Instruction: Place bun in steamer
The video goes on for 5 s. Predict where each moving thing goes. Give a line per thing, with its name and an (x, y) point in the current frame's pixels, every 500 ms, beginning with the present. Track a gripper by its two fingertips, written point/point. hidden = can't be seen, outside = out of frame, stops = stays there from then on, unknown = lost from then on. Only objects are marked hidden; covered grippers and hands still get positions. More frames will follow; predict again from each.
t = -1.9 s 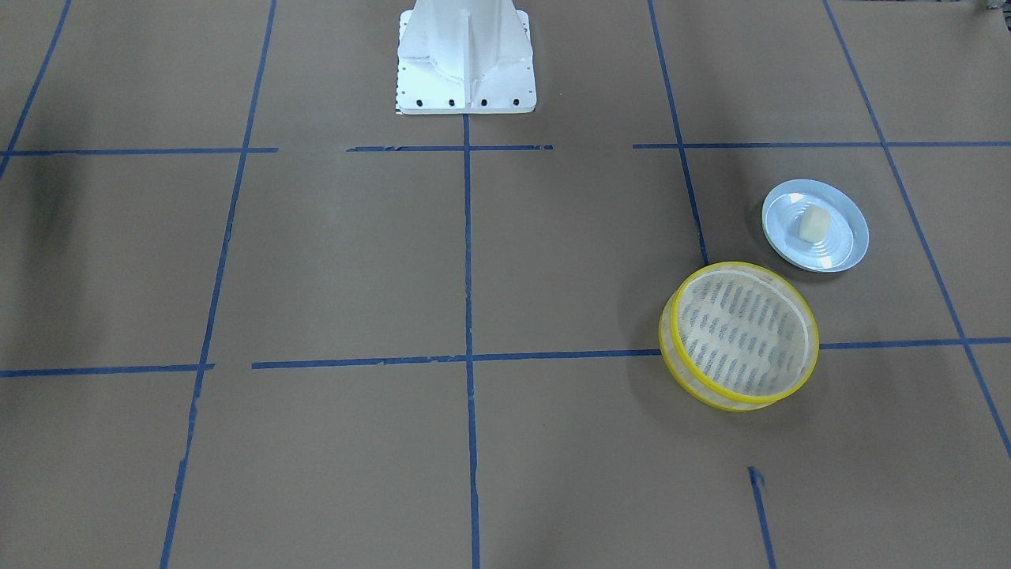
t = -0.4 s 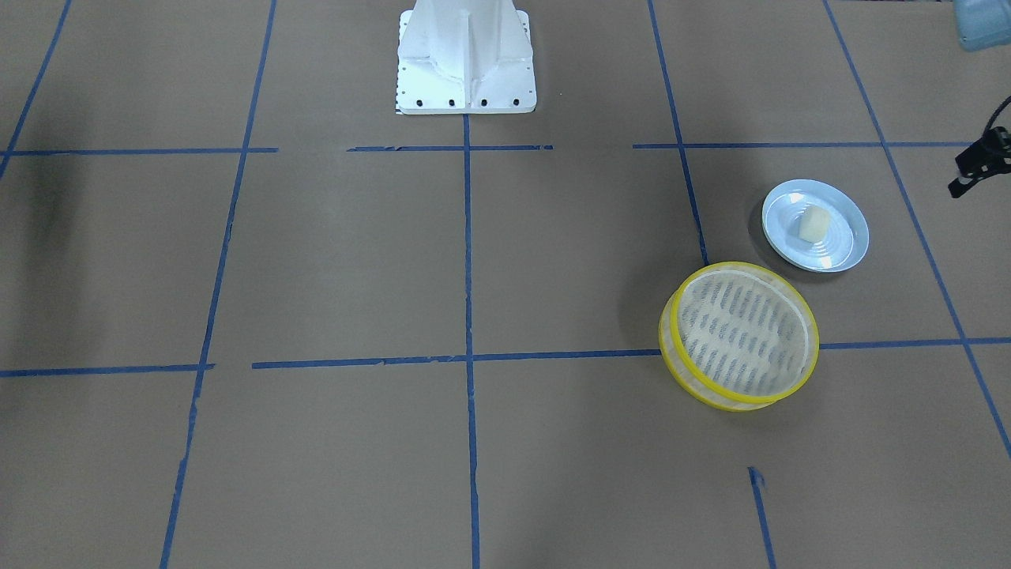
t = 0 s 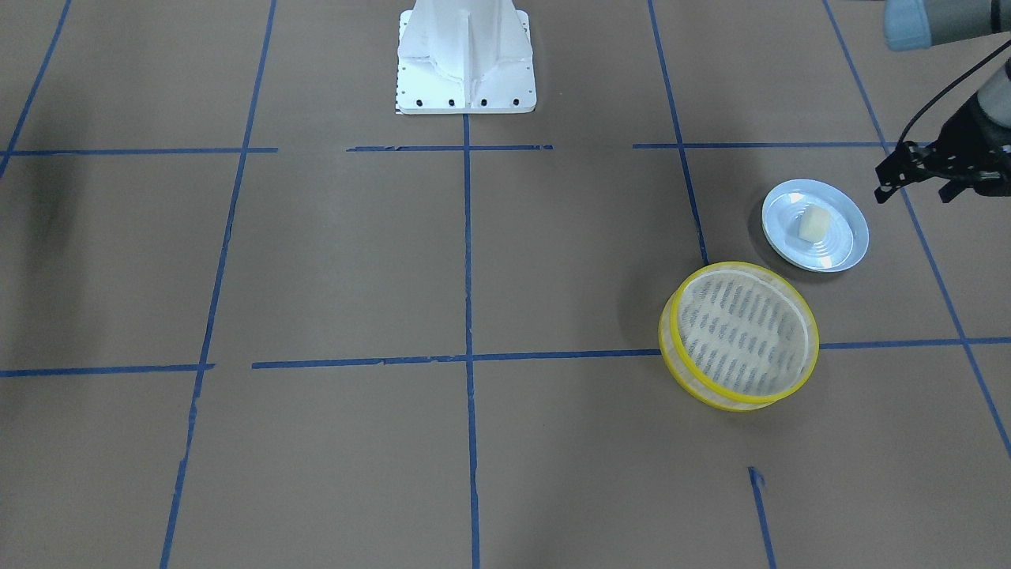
robot's left gripper: (923, 199)/(864, 200) (879, 206)/(827, 206) (863, 213)/(812, 211) (848, 223)/(798, 221) (844, 225)/(795, 223) (837, 223)/(788, 220) (828, 224)/(792, 222) (819, 224)/(798, 223) (817, 224)/(800, 223) stops

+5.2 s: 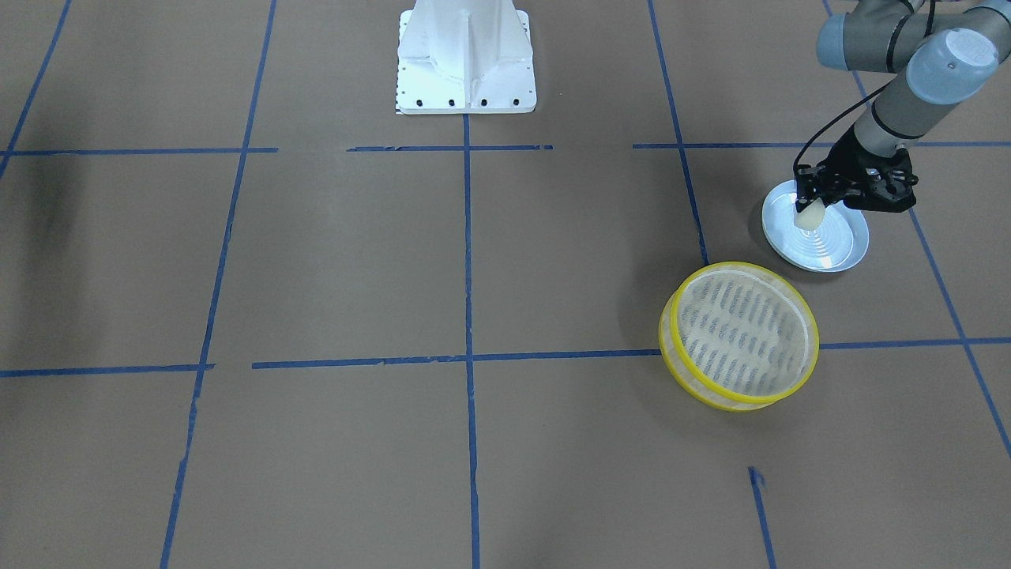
white bun: (810, 213) (813, 228) (812, 246) (775, 293) (753, 314) (739, 316) stops
robot's left gripper: (813, 212)/(798, 211) (832, 209)/(817, 209) (816, 239)/(799, 239) (774, 295)/(758, 294) (754, 318)/(739, 317) (743, 317)/(724, 316) (763, 315)/(708, 311) (818, 294)/(752, 289) (957, 276)/(883, 270) outside outside

